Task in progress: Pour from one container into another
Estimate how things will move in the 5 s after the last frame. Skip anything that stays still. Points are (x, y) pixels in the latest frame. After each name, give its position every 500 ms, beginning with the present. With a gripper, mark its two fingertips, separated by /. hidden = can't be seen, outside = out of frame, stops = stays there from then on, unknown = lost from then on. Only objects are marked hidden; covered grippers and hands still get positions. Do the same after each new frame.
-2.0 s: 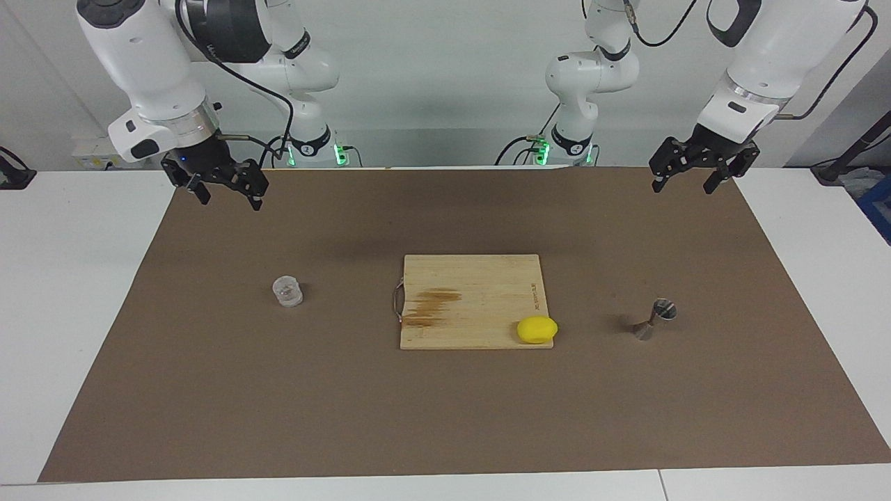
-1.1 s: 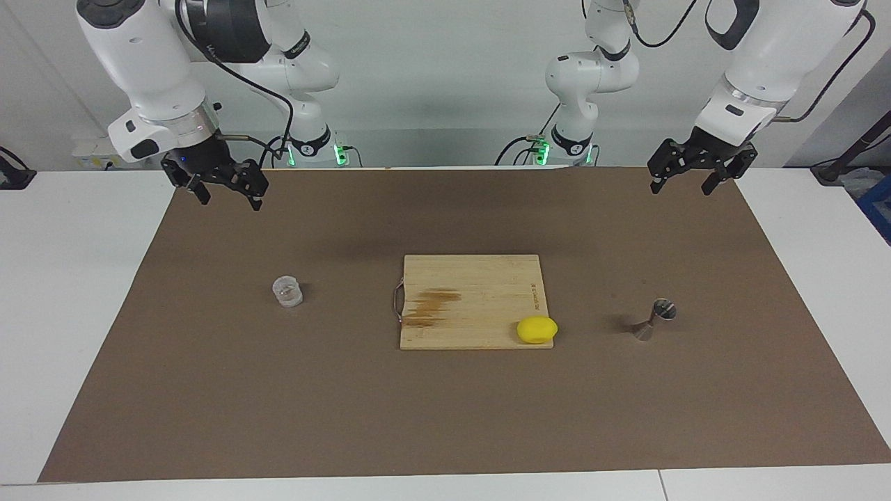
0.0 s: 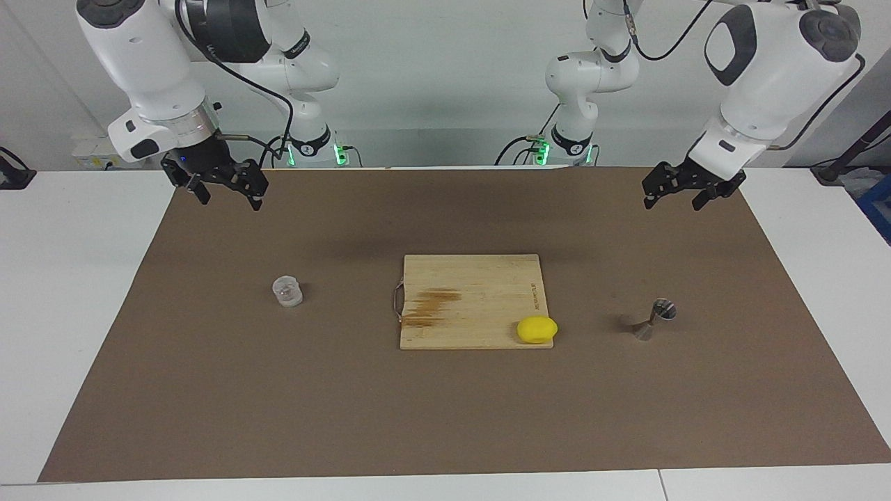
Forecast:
robot's left gripper: (654, 221)/(694, 220) (676, 247)/(696, 234) (684, 270)/(683, 242) (688, 289)/(673, 256) (705, 310)/(677, 275) (702, 316)/(673, 281) (695, 324)/(665, 290) (687, 327)/(657, 293) (681, 330)/(651, 296) stops

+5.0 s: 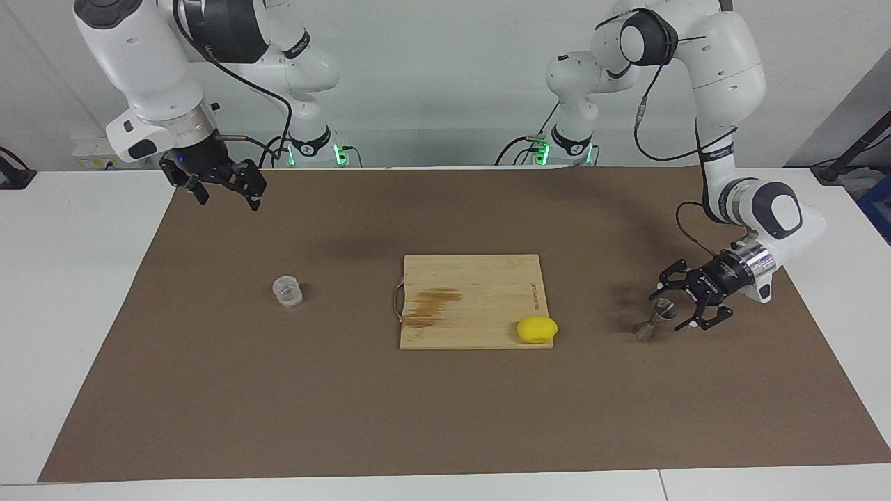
metal jigger: (656, 319) (654, 319) (638, 319) (581, 306) (507, 297) (454, 297) (433, 293) stops
robot's left gripper: (678, 328)/(654, 300) (672, 324)/(656, 306) (655, 324)/(640, 304) (585, 305)/(575, 284) (516, 301)/(509, 279) (455, 303)/(448, 282) (434, 300)/(427, 280) (430, 298)/(423, 278) (434, 302)/(424, 276) (440, 303)/(426, 267) (459, 293)/(449, 258)
robot's right gripper: (206, 200)/(254, 206) (206, 200)/(254, 206) (205, 200)/(253, 206) (201, 200)/(249, 207) (199, 200)/(247, 207) (205, 196)/(247, 211) (223, 209)/(246, 234) (239, 237)/(241, 272) (248, 267)/(242, 304) (262, 267)/(256, 304) (262, 280)/(257, 314)

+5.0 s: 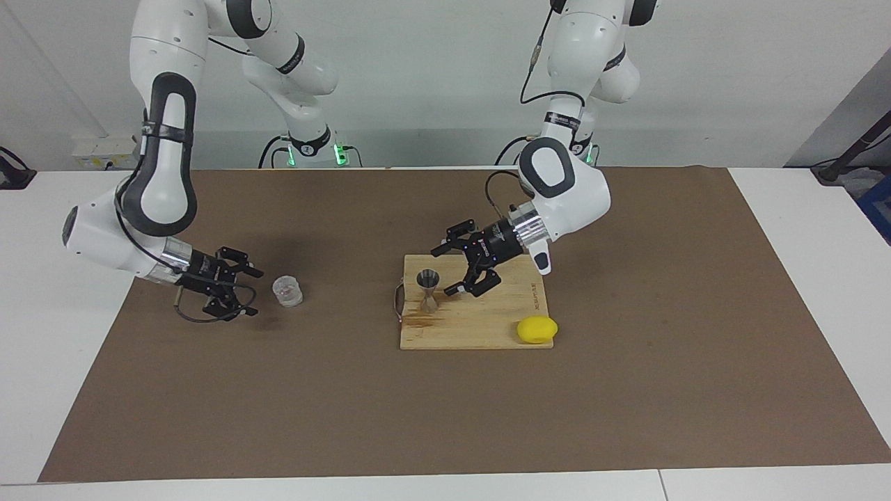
small clear cup: (287, 291) (287, 291) (287, 291) (288, 289) (286, 287) (292, 284) (311, 281) (335, 279) (362, 282) (399, 281) (408, 278)
robot's left gripper: (456, 293)/(444, 258) (524, 302)/(521, 272) (617, 307)/(620, 278) (655, 290)/(669, 268) (663, 258)/(695, 247) (645, 219)/(688, 216) (653, 190)/(698, 189) stops
robot's right gripper: (261, 279)/(256, 313) (276, 277)/(272, 311) (285, 275)/(282, 307) (290, 274)/(288, 305) (290, 283)/(288, 300) (291, 282)/(288, 300) (314, 277)/(312, 297) (340, 275)/(337, 296) (367, 279)/(364, 300) (393, 278)/(392, 299) (397, 277)/(399, 296)

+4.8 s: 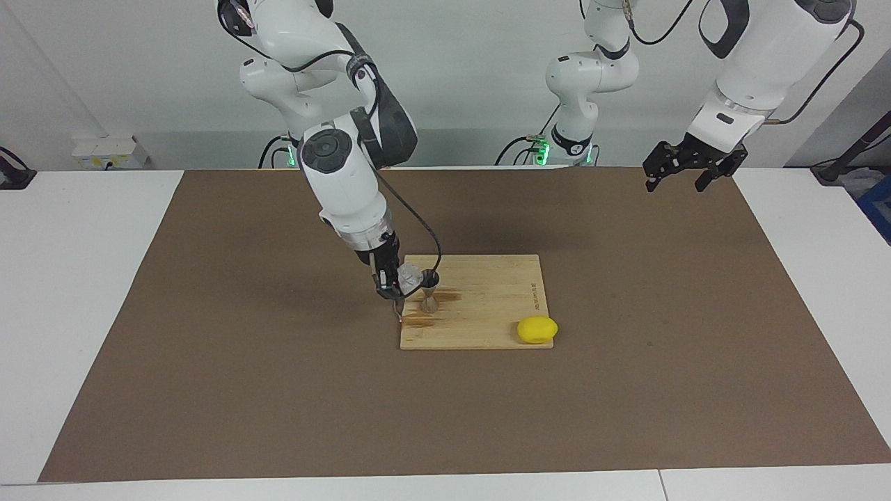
small clear cup: (408, 278) (409, 278) (405, 279) (402, 280) (400, 280) (402, 279) (400, 278) (402, 276) (402, 274) (387, 282) (353, 291)
robot's right gripper: (398, 277)/(398, 296) (397, 277)/(399, 296) (398, 276)/(402, 295) (394, 277)/(400, 294) (395, 275)/(402, 293) (395, 274)/(403, 290) (396, 273)/(404, 290) (399, 269)/(405, 286) (397, 270)/(400, 288) (386, 277)/(385, 297) (342, 291)/(338, 312)

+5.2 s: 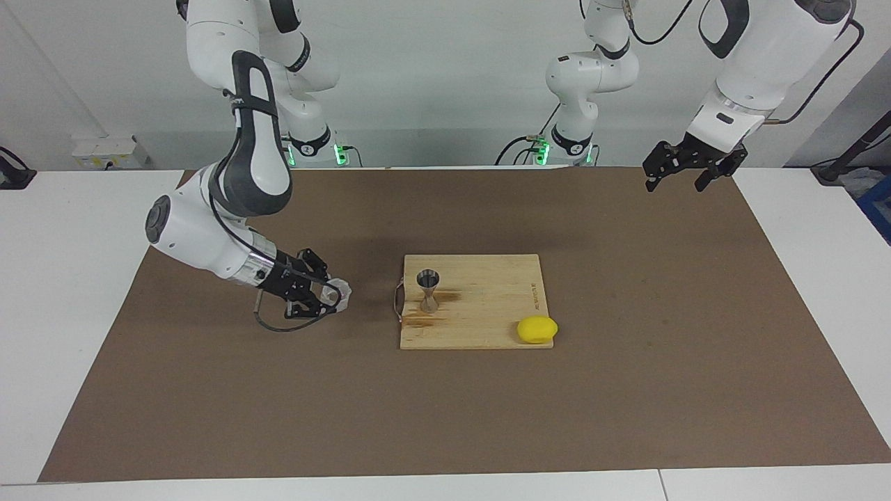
small clear cup: (336, 294) (305, 292) stops
robot's right gripper: (333, 289)/(330, 310) (309, 288)/(306, 307) (304, 287)/(302, 305) (305, 287)/(303, 305) (295, 276)/(290, 309) (261, 258)/(269, 285) (259, 247)/(288, 262) (245, 231)/(285, 239) (211, 207)/(257, 216) (190, 192)/(238, 201) (199, 190)/(248, 197)

